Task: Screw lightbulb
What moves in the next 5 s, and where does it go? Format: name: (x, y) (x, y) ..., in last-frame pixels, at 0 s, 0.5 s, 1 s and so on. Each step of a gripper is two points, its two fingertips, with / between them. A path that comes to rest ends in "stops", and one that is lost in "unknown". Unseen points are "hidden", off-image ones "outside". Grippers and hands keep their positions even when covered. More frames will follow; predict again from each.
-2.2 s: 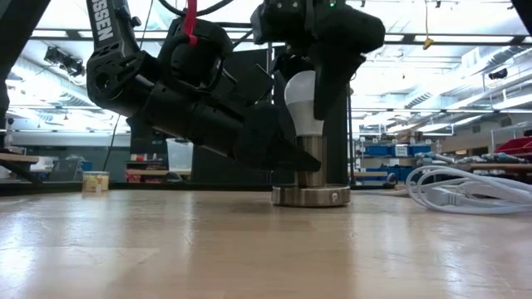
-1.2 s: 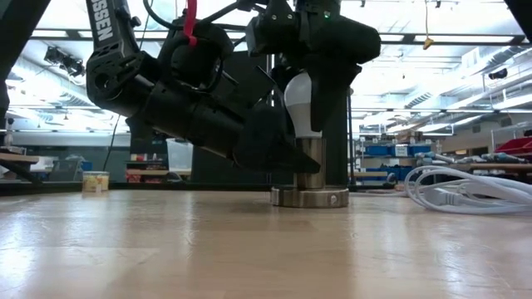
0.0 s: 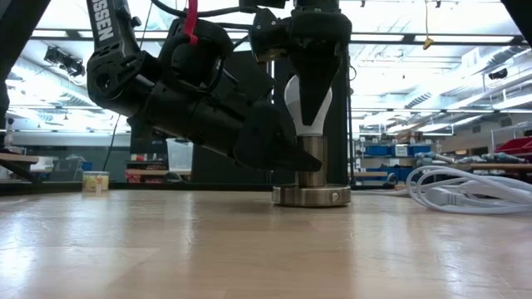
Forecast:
robot's right gripper: (308, 124)/(305, 131) (297, 125)/(312, 131) (292, 125)/(315, 131) (295, 119)/(309, 129) (315, 121)/(294, 126) (316, 123)/(276, 121) (330, 130)/(283, 130) (321, 136)/(286, 135) (312, 134)/(291, 137) (293, 131)/(301, 138) (291, 131)/(301, 140)

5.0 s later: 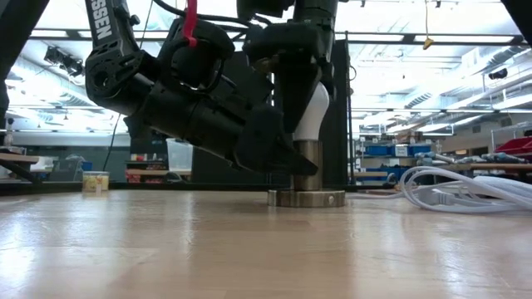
robot's right gripper: (291, 131)/(301, 140) (304, 133)/(289, 139) (325, 132)/(281, 129) (325, 133)/(279, 127) (314, 131)/(288, 129) (301, 129)/(300, 131) (291, 125)/(311, 133) (309, 126)/(293, 133) (315, 129)/(279, 126) (309, 126)/(285, 125) (287, 126)/(292, 129)

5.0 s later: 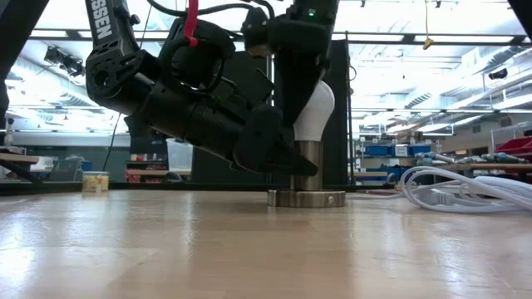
white light bulb: (311, 110) (307, 110) (307, 110) (307, 110) (307, 110) (306, 112) (307, 111) (307, 110) (307, 110) (307, 110) (300, 109)
robot's right gripper: (287, 126)/(292, 129) (281, 115)/(286, 125) (292, 104)/(263, 105) (325, 106)/(284, 108) (328, 114)/(282, 111) (319, 120)/(279, 117) (303, 115)/(280, 116) (282, 111)/(272, 115) (316, 116)/(265, 112) (325, 118)/(275, 118) (308, 118)/(277, 119)

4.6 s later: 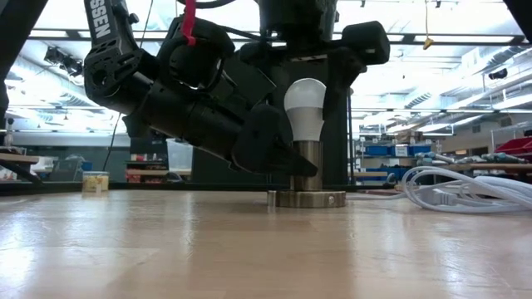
robot's right gripper: (326, 119)/(276, 118) (299, 116)/(273, 117) (272, 106)/(261, 104) (287, 63)/(280, 69) (333, 67)/(327, 70) (345, 85)/(347, 90) (323, 134)/(329, 137) (318, 124)/(318, 133) (351, 135)/(346, 146) (315, 125)/(318, 133) (330, 122)/(329, 133)

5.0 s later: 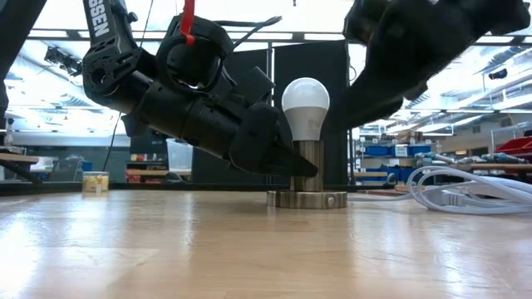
white light bulb: (306, 110) (304, 108) (304, 109) (305, 111) (304, 111) (308, 105) (314, 96) (315, 92) (313, 92) (313, 94) (313, 97)
coiled white power cord: (472, 190) (475, 190) (474, 190) (470, 190) (470, 190) (480, 191) (493, 192) stops
robot's left gripper: (304, 181)/(314, 183) (304, 181)/(314, 183) (304, 181)/(314, 183) (304, 181)/(314, 183) (304, 181)/(314, 183) (309, 185)/(316, 188) (315, 188)/(317, 190) (316, 188)/(316, 191) (318, 184)/(318, 187) (318, 182)/(320, 184) (317, 178)/(321, 179)
robot's right gripper: (330, 122)/(329, 133) (313, 129)/(314, 137) (332, 118)/(328, 130) (311, 130)/(314, 134) (287, 133)/(293, 137) (283, 123)/(279, 133) (305, 124)/(288, 132) (304, 95)/(283, 110) (320, 88)/(297, 104) (316, 82)/(294, 98) (308, 94)/(292, 106)

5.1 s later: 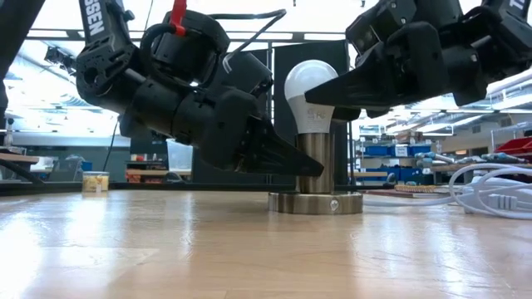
white light bulb: (313, 98) (311, 99) (309, 99) (310, 102) (308, 105) stops
brushed metal lamp base: (316, 179) (316, 179) (315, 174) (310, 169) (309, 173) (308, 178) stops
coiled white power cord: (494, 192) (492, 192) (486, 191) (477, 190) stops
robot's left gripper: (317, 176)/(322, 177) (317, 173)/(324, 173) (314, 170)/(323, 169) (308, 170)/(319, 167) (305, 174)/(317, 172) stops
robot's right gripper: (307, 98)/(292, 109) (301, 103)/(290, 112) (296, 111)/(292, 117) (295, 113)/(300, 118) (301, 120)/(304, 124) (317, 124)/(305, 123) (330, 89)/(311, 100) (348, 97)/(327, 108) (345, 95)/(319, 106) (324, 108)/(299, 115) (313, 124)/(287, 128)

